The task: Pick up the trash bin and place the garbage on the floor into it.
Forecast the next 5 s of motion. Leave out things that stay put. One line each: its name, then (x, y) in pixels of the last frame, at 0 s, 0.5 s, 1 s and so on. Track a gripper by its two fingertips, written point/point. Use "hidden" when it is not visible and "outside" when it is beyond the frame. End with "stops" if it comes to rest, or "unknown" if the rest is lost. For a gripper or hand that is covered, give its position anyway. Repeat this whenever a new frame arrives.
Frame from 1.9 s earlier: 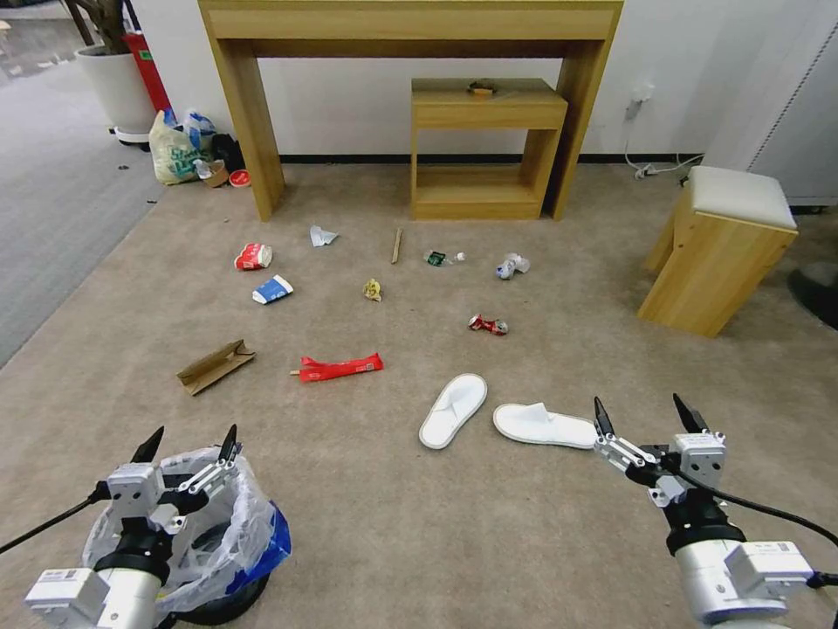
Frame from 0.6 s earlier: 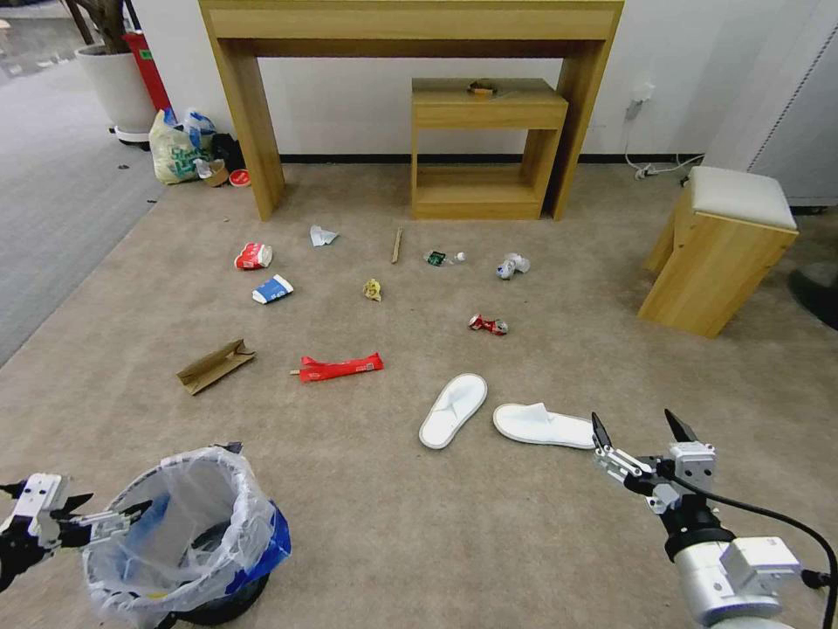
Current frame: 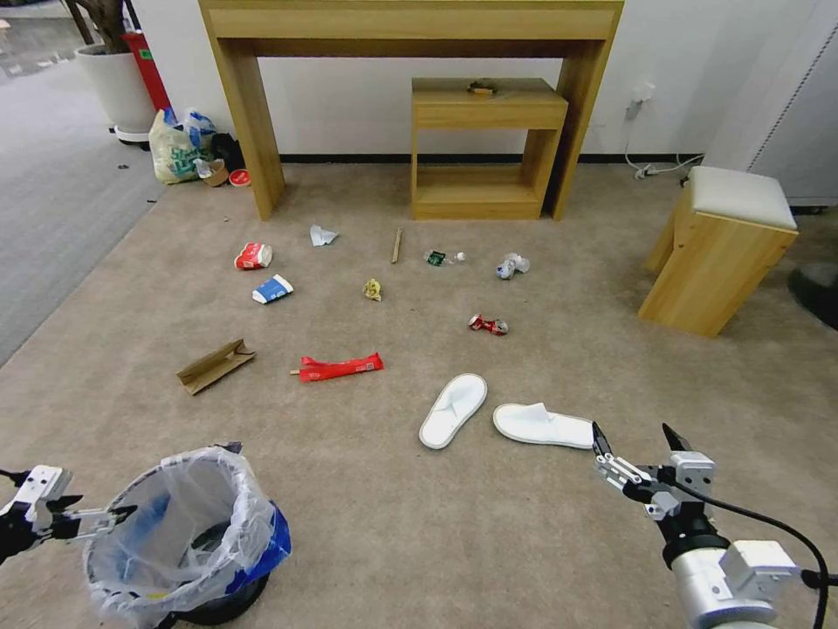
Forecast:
black trash bin with plastic liner: (187, 536) (187, 536) (187, 536) (187, 536) (187, 537) (196, 520) (232, 508) (240, 501) stops
white slipper: (547, 426) (547, 426) (547, 426) (547, 426) (547, 426) (547, 426) (547, 426) (547, 426) (549, 433) (555, 455) (561, 477)
white slipper: (453, 410) (453, 410) (453, 410) (453, 410) (453, 410) (453, 410) (453, 410) (453, 410) (454, 417) (455, 437) (457, 457)
robot's left gripper: (78, 502)/(136, 510) (71, 529)/(129, 535) (85, 535)/(142, 540) (115, 533)/(142, 534) (129, 530)/(129, 530) (133, 509)/(134, 509) (165, 501)/(166, 501) (160, 511)/(160, 511) (173, 520)/(173, 520) stops
robot's right gripper: (666, 427)/(596, 425) (660, 432)/(591, 430) (655, 441)/(588, 435) (657, 442)/(590, 435) (656, 440)/(589, 434) (659, 438)/(593, 431) (658, 429)/(592, 423) (654, 423)/(588, 417) (656, 407)/(588, 404) stops

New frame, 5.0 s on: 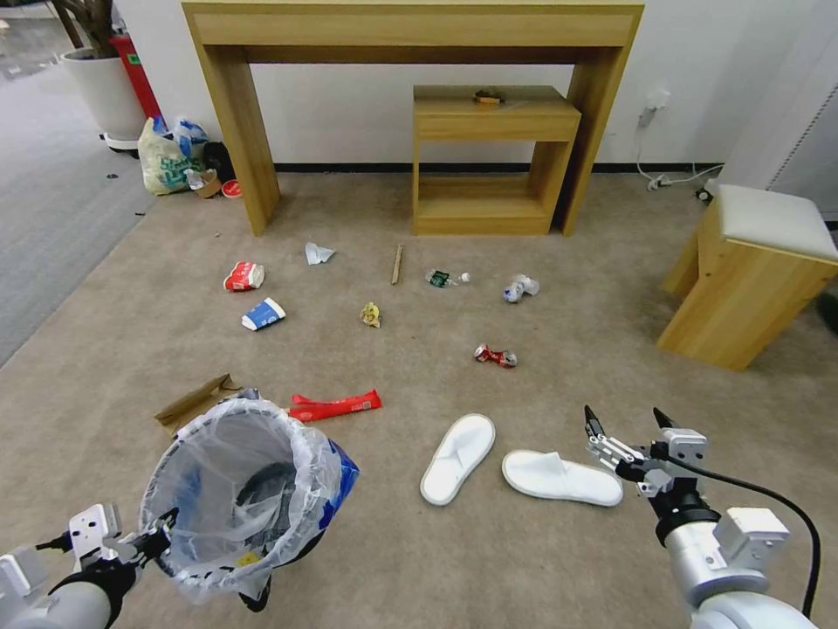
black trash bin with plastic liner: (246, 498) (246, 499) (244, 491) (240, 493) (238, 495) (240, 495) (244, 495) (255, 492) (270, 489) (282, 487) (287, 483)
white slipper: (562, 478) (563, 481) (563, 481) (563, 481) (563, 481) (561, 481) (563, 470) (548, 408) (426, 332) (291, 317) (231, 375)
robot's left gripper: (176, 514)/(176, 514) (176, 517)/(177, 517) (175, 507)/(176, 507) (172, 507)/(172, 507) (167, 522)/(167, 521) (171, 518)/(171, 518) (173, 517)/(173, 516) (186, 510)/(186, 510) (202, 510)/(202, 509) (219, 491)/(219, 491) (226, 490)/(226, 490)
robot's right gripper: (657, 411)/(588, 408) (645, 412)/(585, 420) (616, 431)/(577, 456) (589, 447)/(560, 475) (565, 454)/(542, 476) (558, 464)/(547, 474) (552, 467)/(552, 467) (557, 412)/(557, 413) (473, 317)/(473, 317) (277, 294)/(277, 294) (222, 367)/(221, 367)

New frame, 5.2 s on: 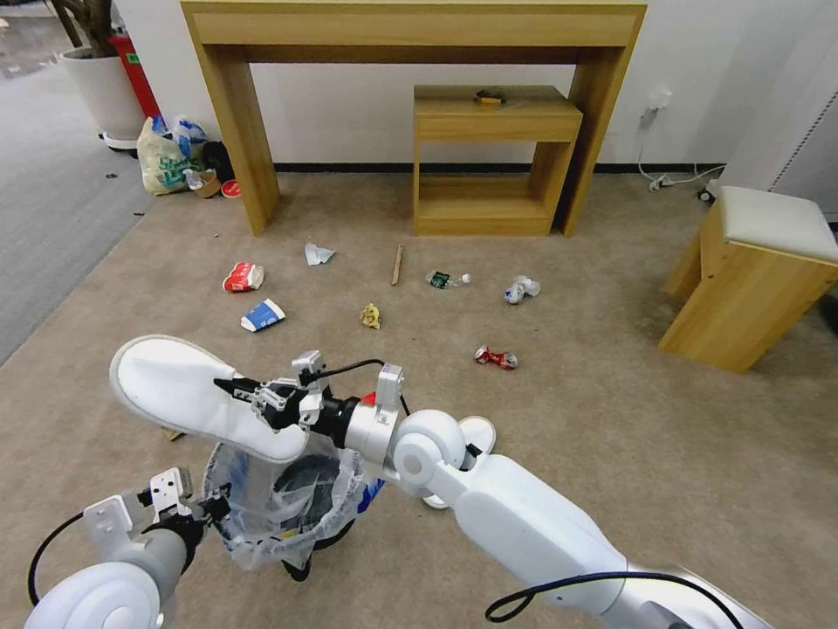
black trash bin with plastic liner: (289, 481) (293, 484) (294, 483) (292, 479) (291, 475) (293, 472) (295, 469) stops
white slipper: (207, 398) (218, 419) (228, 433) (229, 435) (229, 433) (231, 432) (233, 431) (230, 426) (226, 420) (226, 415) (228, 409)
robot's left gripper: (227, 489)/(228, 489) (240, 491)/(240, 490) (237, 488)/(237, 488) (235, 486)/(236, 486) (235, 481)/(235, 481) (235, 477)/(235, 477) stops
robot's right gripper: (221, 376)/(221, 377) (223, 399)/(223, 399) (235, 403)/(219, 415) (255, 393)/(216, 422) (262, 414)/(219, 456) (281, 420)/(240, 460) (284, 418)/(243, 455) (286, 421)/(251, 451) (283, 428)/(253, 452) (274, 437)/(266, 444) (276, 439)/(275, 440)

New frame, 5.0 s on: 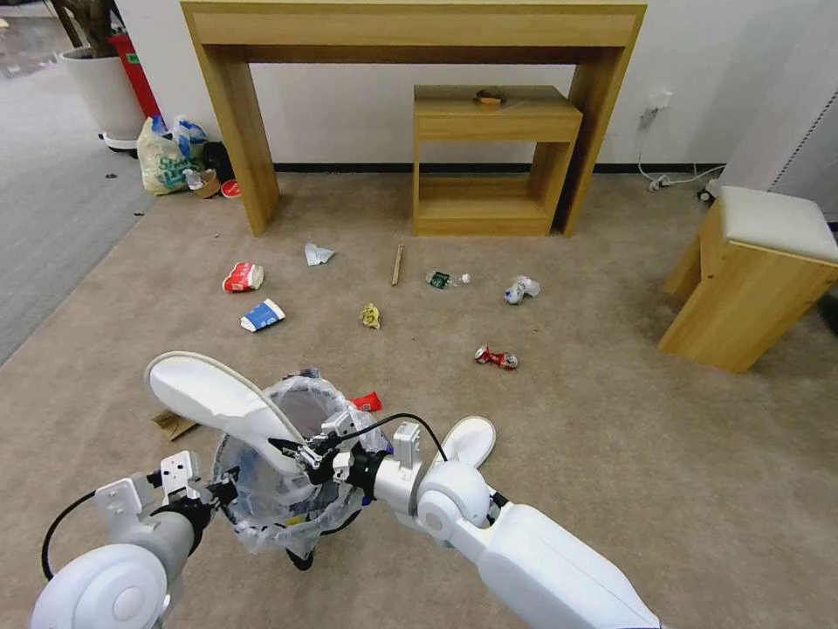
black trash bin with plastic liner: (297, 467) (286, 466) (287, 468) (284, 468) stops
white slipper: (228, 409) (234, 409) (225, 408) (250, 419) (246, 422) (272, 458) (278, 462) stops
robot's left gripper: (235, 471)/(235, 471) (228, 472)/(228, 472) (226, 473)/(226, 473) (224, 472)/(225, 472) (221, 473)/(221, 473) (213, 478)/(214, 478) stops
robot's right gripper: (276, 439)/(275, 440) (282, 437)/(281, 438) (275, 436)/(274, 437) (291, 431)/(263, 456) (314, 427)/(273, 471) (366, 366)/(322, 402) (507, 397)/(468, 411) (494, 429)/(454, 429) (479, 436)/(446, 426) (474, 445)/(453, 437) (471, 439)/(471, 439)

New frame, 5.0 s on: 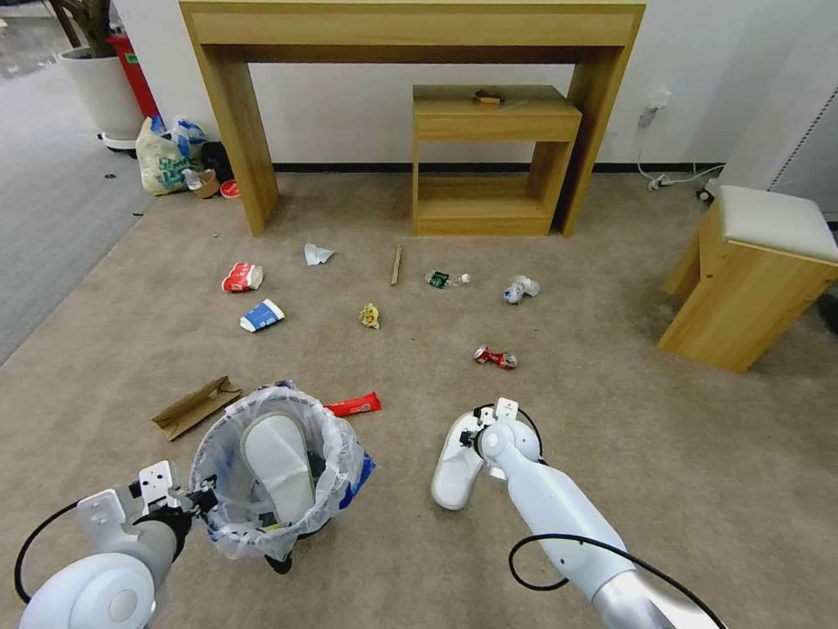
black trash bin with plastic liner: (280, 473) (285, 474) (290, 475) (294, 476) (297, 477) (294, 475) (288, 475) (267, 484) (251, 491) (245, 493) (244, 493)
white slipper: (279, 468) (283, 468) (287, 469) (292, 469) (298, 469) (295, 468) (288, 468) (270, 478) (258, 483) stops
white slipper: (462, 460) (383, 428) (303, 396) (239, 379) (239, 415) (258, 431) (268, 446) (245, 457) (228, 464) (220, 464) (219, 464)
robot's left gripper: (214, 480)/(214, 480) (217, 480)/(217, 480) (221, 484)/(221, 483) (230, 482)/(230, 482) (237, 481)/(237, 481) (236, 479)/(236, 479) (226, 478)/(227, 478) (205, 487)/(205, 487) (181, 505)/(181, 505) stops
robot's right gripper: (471, 439)/(471, 439) (474, 351)/(474, 351) (356, 275)/(355, 275) (250, 371)/(250, 371) (244, 406)/(243, 406) (264, 409)/(255, 421) (280, 364)/(244, 400) (386, 317)/(339, 343) (510, 353)/(465, 373) (546, 354)/(497, 370) (535, 359)/(485, 376)

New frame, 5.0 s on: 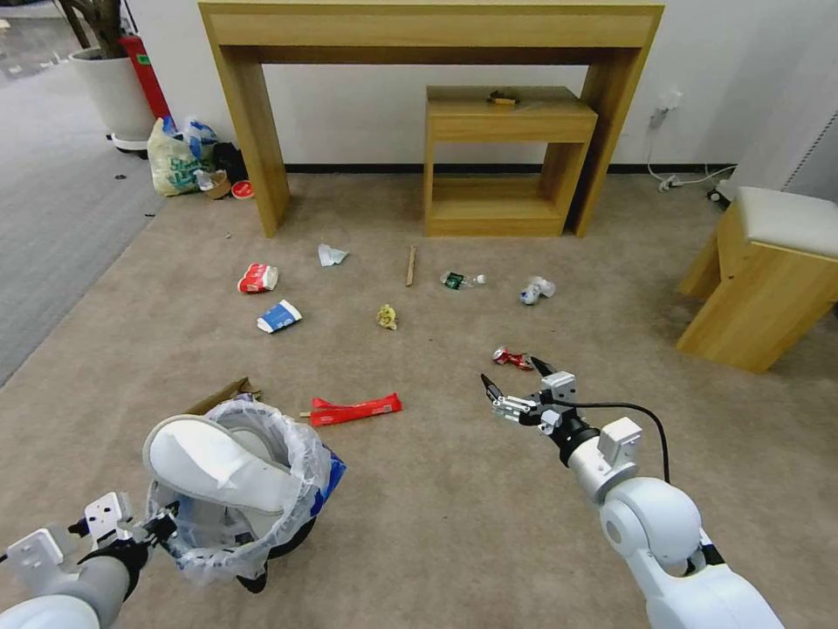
robot's right gripper: (535, 359)/(485, 376) (525, 365)/(475, 384) (516, 369)/(467, 389) (509, 373)/(460, 393) (507, 375)/(459, 395) (509, 376)/(461, 395) (516, 376)/(468, 392) (515, 377)/(467, 393) (512, 380)/(465, 395) (512, 379)/(465, 395) (507, 392)/(465, 412)

